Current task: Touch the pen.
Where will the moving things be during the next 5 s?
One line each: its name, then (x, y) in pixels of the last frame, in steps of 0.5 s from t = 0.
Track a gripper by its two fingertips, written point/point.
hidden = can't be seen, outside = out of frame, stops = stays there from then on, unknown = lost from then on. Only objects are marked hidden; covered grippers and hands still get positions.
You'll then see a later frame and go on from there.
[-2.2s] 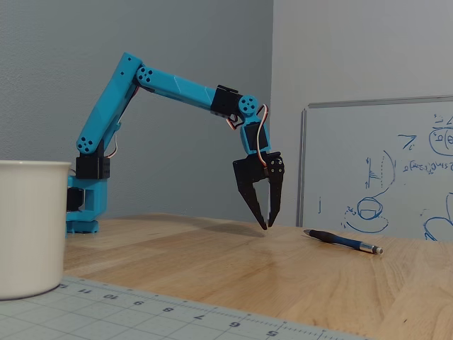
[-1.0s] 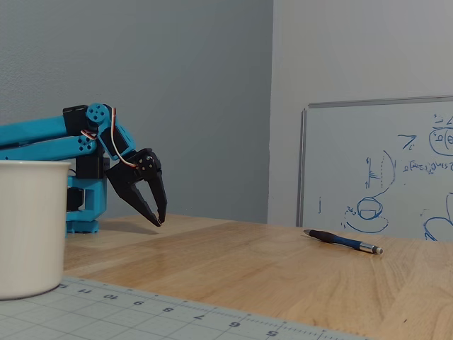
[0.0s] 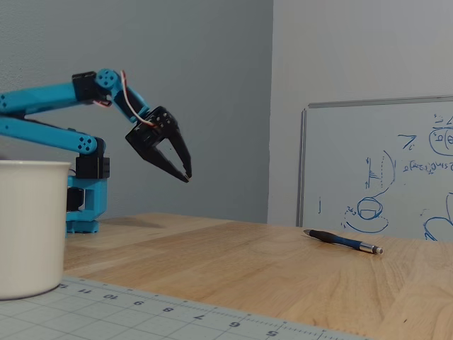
blue and black pen: (343, 242) (343, 242) (343, 242) (343, 242) (343, 242) (343, 242) (343, 242) (342, 242) (321, 239) (305, 237) (300, 234)
black robot gripper: (188, 182)/(190, 177) (211, 171)/(214, 167) (246, 182)/(250, 178) (285, 198)/(288, 194) (318, 213)/(321, 209) (328, 221)/(331, 217) (338, 228)/(341, 224) (341, 234)/(345, 230) (330, 238)/(334, 234) (312, 238)/(317, 235) (294, 236)/(298, 233)

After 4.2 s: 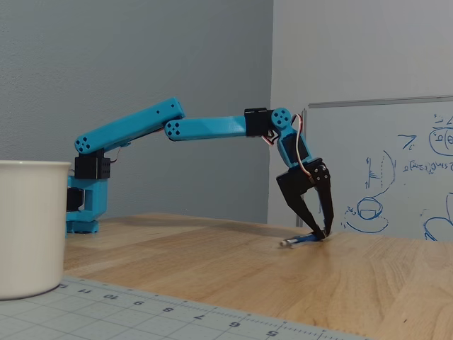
blue and black pen: (307, 238) (303, 236) (299, 233) (294, 231) stops
black robot gripper: (323, 239)/(328, 236) (305, 237)/(309, 234) (287, 235)/(290, 233) (268, 233)/(272, 231) (269, 228)/(273, 226) (269, 224)/(274, 221) (268, 223)/(273, 221) (268, 223)/(273, 221) (269, 224)/(274, 221) (268, 226)/(273, 223) (267, 228)/(272, 226)

